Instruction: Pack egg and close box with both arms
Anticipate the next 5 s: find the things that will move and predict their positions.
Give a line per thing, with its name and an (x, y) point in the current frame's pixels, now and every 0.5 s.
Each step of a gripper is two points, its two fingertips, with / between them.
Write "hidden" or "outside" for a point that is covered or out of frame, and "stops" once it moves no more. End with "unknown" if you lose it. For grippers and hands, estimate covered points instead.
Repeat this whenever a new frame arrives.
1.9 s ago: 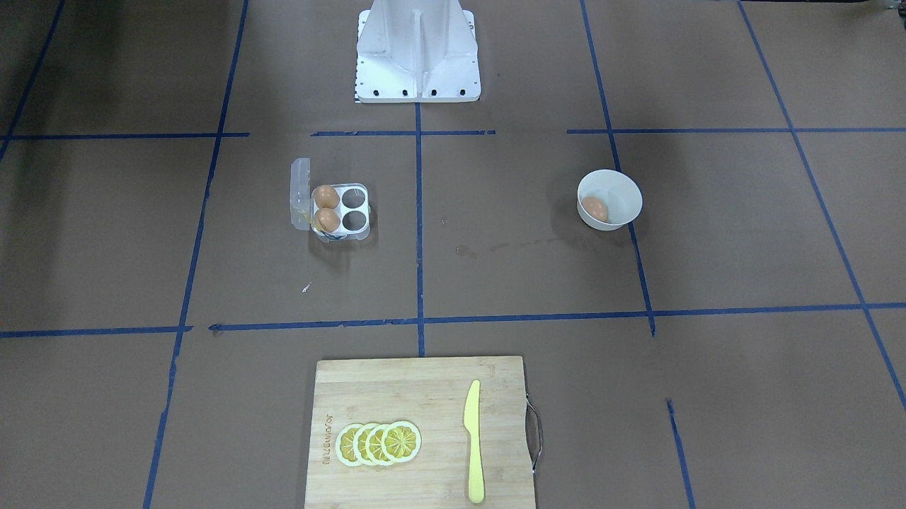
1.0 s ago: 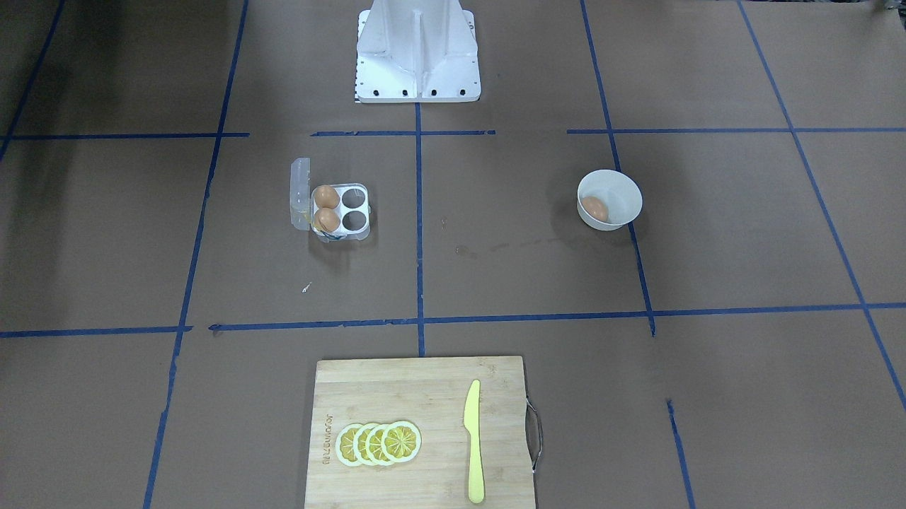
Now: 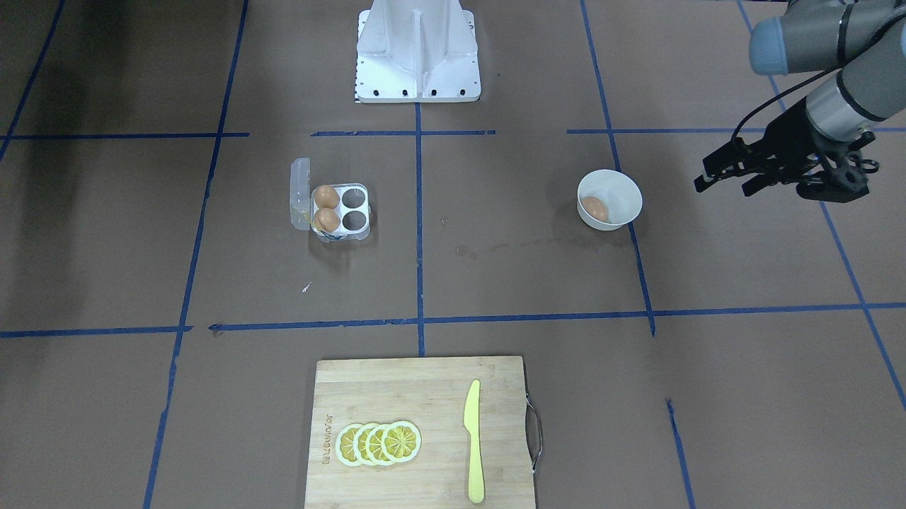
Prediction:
robot's left gripper: (745, 193)/(700, 188) (659, 183)/(620, 186) (621, 190)/(587, 196) (613, 197)/(580, 204) (610, 197)/(584, 202) (612, 199)/(587, 204) (611, 200)/(586, 204) (610, 202)/(585, 207) stops

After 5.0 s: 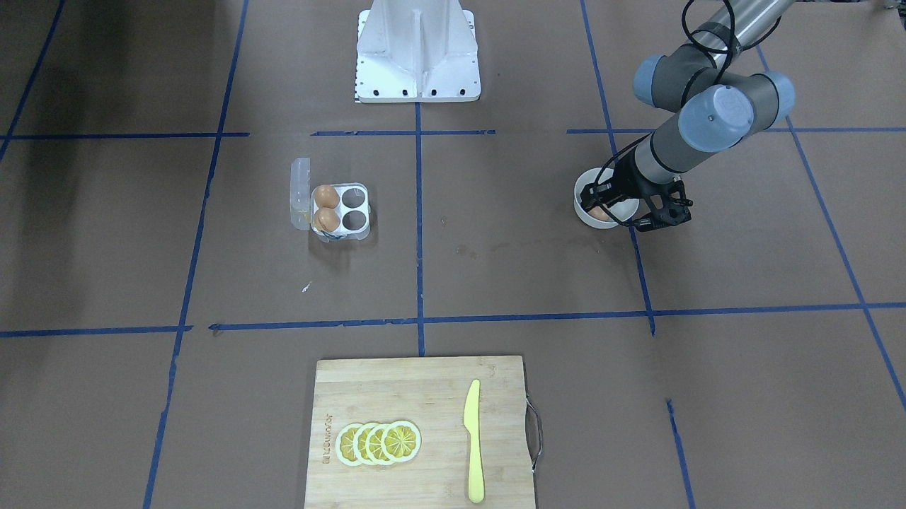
brown egg: (597, 211) (601, 199) (557, 197) (485, 200) (419, 202) (391, 198) (363, 195) (353, 195) stops
robot's left gripper: (604, 206)/(585, 210) (607, 193)/(587, 196) (592, 192)/(571, 193) (507, 203)/(484, 203) (428, 199)/(403, 196) (377, 200)/(353, 196) (368, 195)/(344, 190) (366, 192)/(342, 187) (366, 194)/(342, 189) (371, 195)/(336, 187) (375, 193)/(331, 184)

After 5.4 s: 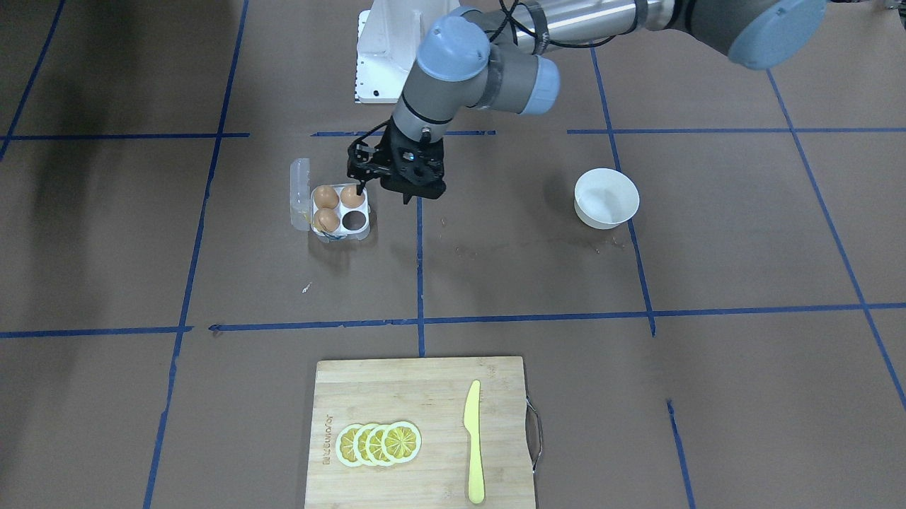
robot's left gripper: (407, 203)/(364, 195) (542, 225)/(497, 212) (721, 251)/(670, 233) (801, 252)/(748, 232) (818, 250)/(764, 231) (821, 249)/(767, 229) (859, 251)/(802, 232) outside outside outside outside
robot's right gripper: outside (75, 240)/(26, 249) (181, 228)/(177, 229) (274, 218)/(274, 218) (295, 218)/(295, 218) (295, 210)/(295, 210) (209, 223)/(209, 223) (54, 233)/(54, 233) outside outside outside

